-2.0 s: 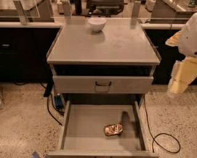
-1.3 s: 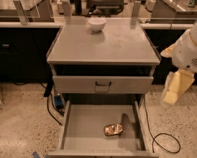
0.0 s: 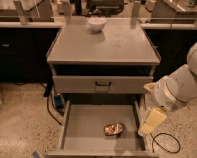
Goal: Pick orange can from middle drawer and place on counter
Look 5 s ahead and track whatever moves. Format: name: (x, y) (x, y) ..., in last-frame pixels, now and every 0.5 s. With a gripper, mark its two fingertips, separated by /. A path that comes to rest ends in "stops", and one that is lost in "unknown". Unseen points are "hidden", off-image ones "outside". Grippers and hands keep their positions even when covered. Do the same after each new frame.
robot gripper: (141, 134)/(144, 87) (124, 145)/(131, 103) (117, 150)/(126, 110) (110, 145)/(121, 111) (103, 139)/(115, 113) (103, 140)/(116, 114) (102, 139)/(115, 117) (104, 139)/(117, 119) (106, 139)/(117, 120) (110, 137)/(119, 121) (109, 138)/(118, 122)

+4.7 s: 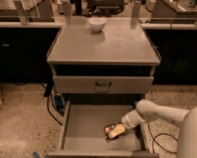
robot gripper: (110, 137)/(119, 121) (108, 139)/(118, 122) (107, 139)/(117, 122) (107, 138)/(117, 123) (108, 138)/(117, 123) (108, 138)/(117, 123) (107, 138)/(116, 123) (106, 138)/(115, 123) (108, 137)/(115, 124) (107, 137)/(115, 124) (106, 138)/(115, 123)

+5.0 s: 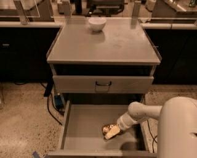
orange can: (111, 130) (111, 130) (111, 130) (111, 130) (111, 130) (111, 130) (111, 130) (111, 130) (111, 130) (109, 130) (106, 129)
robot gripper: (106, 138)/(115, 123) (105, 137)/(114, 123) (103, 136)/(111, 121) (101, 135)/(108, 120) (103, 136)/(110, 121) (106, 138)/(113, 119) (105, 139)/(111, 120) (104, 140)/(108, 122) (105, 140)/(108, 123) (106, 139)/(109, 125) (107, 137)/(110, 127)

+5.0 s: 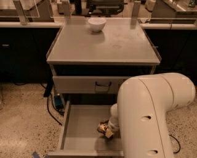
orange can: (106, 129) (106, 129) (106, 126) (105, 120) (105, 115) (105, 107) (108, 86) (110, 67) (110, 61) (104, 47) (104, 39)
robot gripper: (107, 137)/(110, 127) (107, 137)/(110, 127) (107, 134)/(110, 124) (107, 129)/(110, 119) (106, 125)/(110, 114) (106, 116)/(110, 105) (109, 96)/(113, 86) (112, 78)/(116, 67) (111, 73)/(115, 61) (106, 58)/(110, 47) (105, 50)/(109, 40)

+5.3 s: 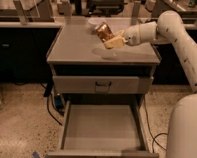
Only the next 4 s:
orange can: (106, 35) (106, 39) (106, 44) (106, 40) (106, 39) (111, 42) (111, 42) (111, 42) (113, 43)
robot gripper: (105, 46)/(109, 37) (106, 49)/(110, 41) (107, 53)/(110, 44) (106, 49)/(109, 40) (106, 48)/(110, 39) (109, 51)/(112, 43) (108, 51)/(112, 43) (108, 52)/(112, 43) (108, 55)/(113, 40)

